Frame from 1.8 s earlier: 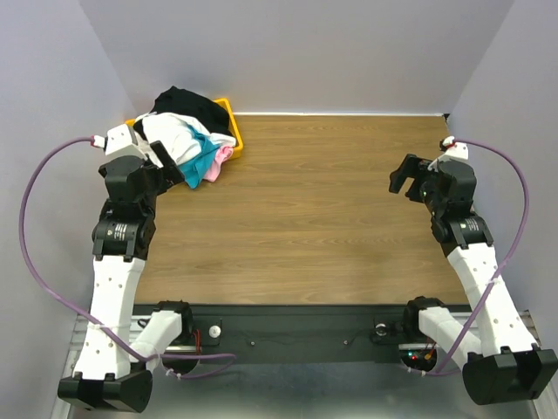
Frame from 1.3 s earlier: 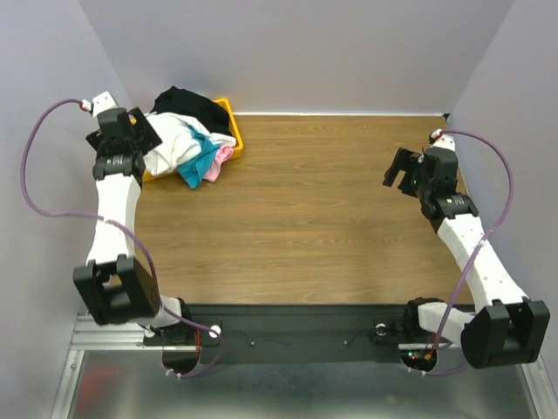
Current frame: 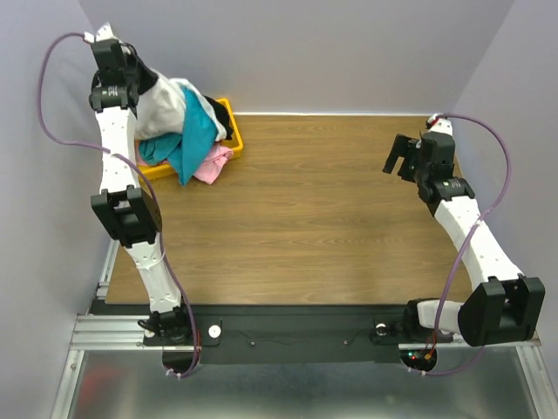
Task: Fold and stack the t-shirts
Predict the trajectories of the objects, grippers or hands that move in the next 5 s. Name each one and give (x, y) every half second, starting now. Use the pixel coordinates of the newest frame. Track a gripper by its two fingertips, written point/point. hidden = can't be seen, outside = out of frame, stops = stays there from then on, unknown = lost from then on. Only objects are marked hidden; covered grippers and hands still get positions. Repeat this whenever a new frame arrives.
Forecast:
white printed t-shirt: (166, 107) (157, 88) (148, 69) (137, 66) (141, 117) (241, 152) (330, 204) (330, 204) (330, 204) (330, 204) (327, 200)
black t-shirt: (202, 112) (205, 106) (208, 100) (211, 97) (214, 104) stops
robot's left gripper: (153, 75)/(153, 75) (132, 22)/(132, 22) outside outside outside (269, 57)/(270, 57) (286, 145)/(314, 147) (282, 206)/(307, 210) (285, 229)/(309, 233) (294, 228)/(303, 228) (294, 227)/(294, 227)
robot's right gripper: (388, 159)/(418, 167) (388, 155)/(417, 163) (384, 154)/(413, 162) (382, 154)/(411, 162) (380, 154)/(409, 162) (392, 144)/(422, 154) (396, 163)/(427, 172) (378, 201)/(405, 209) (368, 224)/(390, 233) (370, 230)/(383, 235) (371, 233)/(371, 233)

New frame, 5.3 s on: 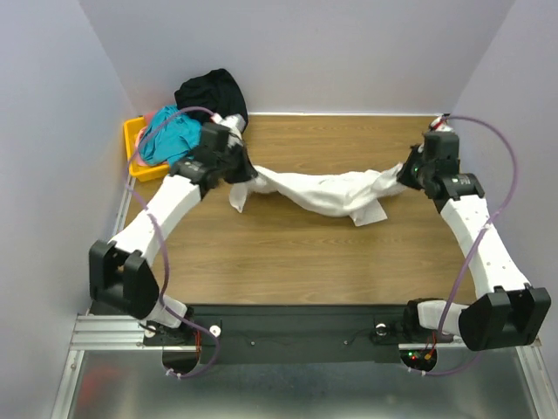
white printed t-shirt: (323, 191) (312, 192) (311, 201) (310, 203) (310, 204) (310, 204) (307, 207) (303, 210) stops
robot's left gripper: (258, 176)/(258, 176) (236, 169)/(248, 164) (257, 194)/(279, 193) (254, 236)/(276, 236) (259, 246)/(279, 247) (262, 244)/(270, 245) (251, 233)/(251, 233) (191, 201)/(191, 201) (198, 202)/(198, 202) stops
robot's right gripper: (400, 175)/(400, 175) (422, 163)/(422, 163) (404, 186)/(404, 186) (399, 194)/(399, 194) (397, 197)/(397, 197) (395, 199)/(395, 199) (401, 198)/(403, 198) (392, 211)/(403, 216) (349, 231)/(368, 232) (329, 256)/(349, 254) (343, 263)/(343, 263)

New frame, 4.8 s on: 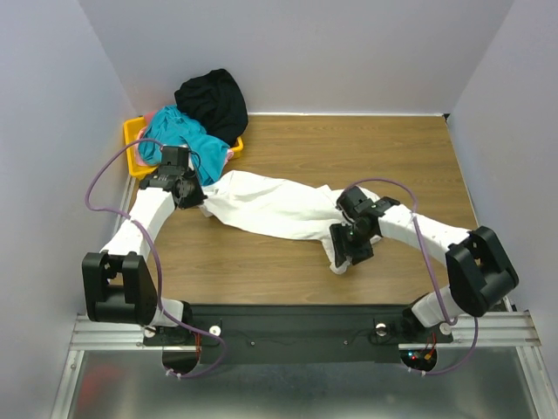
white printed t-shirt: (301, 212) (304, 204) (303, 201) (301, 203) (301, 203) (302, 201) (308, 185) (339, 171) (366, 205) (343, 177) (332, 141)
robot's left gripper: (201, 202)/(201, 202) (199, 200)/(199, 200) (196, 196)/(196, 196) (199, 197)/(199, 197) (201, 197)/(201, 197) (201, 197)/(201, 197) (198, 154)/(198, 154) (198, 134)/(198, 134) (178, 132)/(178, 132) (219, 123)/(219, 123) (221, 50)/(221, 50)
robot's right gripper: (335, 266)/(351, 265) (356, 220)/(357, 220) (389, 200)/(407, 208) (384, 217)/(403, 224) (384, 207)/(395, 211) (391, 207)/(391, 207) (411, 135)/(411, 135) (472, 97)/(472, 97) outside (470, 95)/(470, 95) (505, 18)/(505, 18)

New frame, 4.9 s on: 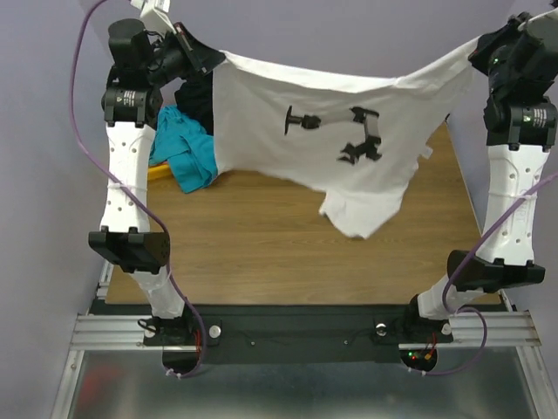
white printed t-shirt: (327, 131) (347, 170) (367, 209) (358, 219) (340, 209) (340, 209) (340, 212) (340, 212) (340, 212) (341, 214) (344, 219)
robot's left gripper: (222, 56)/(222, 56) (216, 86)/(216, 86) (200, 104)/(200, 104) (239, 149)/(239, 149) (249, 164)/(249, 164) (245, 166)/(245, 166) (230, 186)/(243, 184) (227, 180)/(248, 174) (232, 206)/(252, 198) (244, 226)/(263, 218) (232, 209)/(255, 199)
robot's right gripper: (487, 34)/(487, 34) (547, 31)/(547, 31) outside (473, 96)/(473, 96) (422, 127)/(422, 127) (411, 136)/(411, 136) (418, 167)/(432, 174) (415, 166)/(432, 175) (410, 181)/(424, 189) (427, 196)/(440, 205) (428, 187)/(441, 196)

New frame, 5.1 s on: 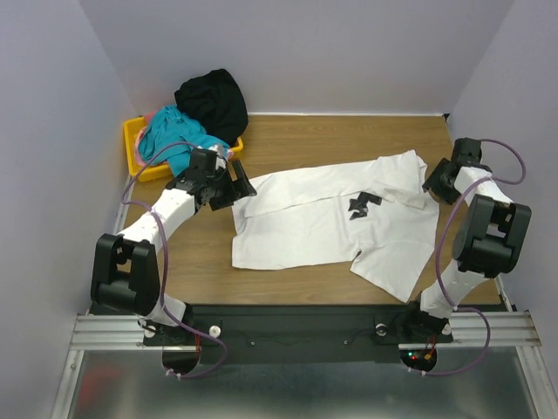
white printed t-shirt: (344, 220) (344, 220) (344, 220) (344, 220) (344, 220) (345, 220) (345, 222) (346, 227) (348, 232) (350, 234) (352, 235)
robot's left gripper: (233, 203)/(256, 193) (242, 205)/(262, 195) (245, 211)/(263, 202) (247, 214)/(265, 206) (250, 217)/(258, 214) (251, 216)/(252, 215) (243, 213)/(244, 212) (238, 222)/(239, 221) (235, 231)/(237, 230) (235, 237)/(236, 236) (229, 236)/(249, 225)
robot's right gripper: (427, 191)/(440, 200) (431, 204)/(442, 213) (433, 212)/(435, 213) (433, 212)/(435, 213) (434, 212)/(434, 212) (436, 212)/(436, 212) (438, 212)/(438, 212) (440, 212)/(440, 212) (443, 211)/(443, 211) (446, 211)/(446, 211) (446, 201)/(451, 205)

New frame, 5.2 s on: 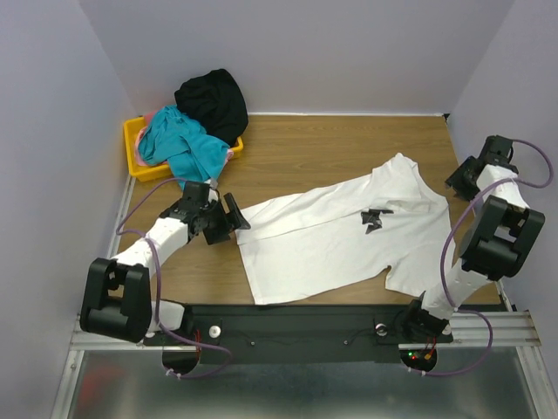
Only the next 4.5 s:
robot's left gripper: (229, 237)/(249, 226) (234, 215)/(248, 206) (230, 217)/(244, 209) (231, 221)/(244, 214) (235, 217)/(247, 211) (239, 218)/(248, 214) (243, 216)/(244, 215) stops
robot's right gripper: (444, 185)/(453, 193) (429, 176)/(439, 185) (430, 176)/(440, 185) (430, 176)/(440, 185) (430, 176)/(440, 185) (427, 176)/(437, 184) (413, 200)/(423, 208) (417, 200)/(427, 207) (419, 202)/(427, 208) (424, 205)/(424, 205)

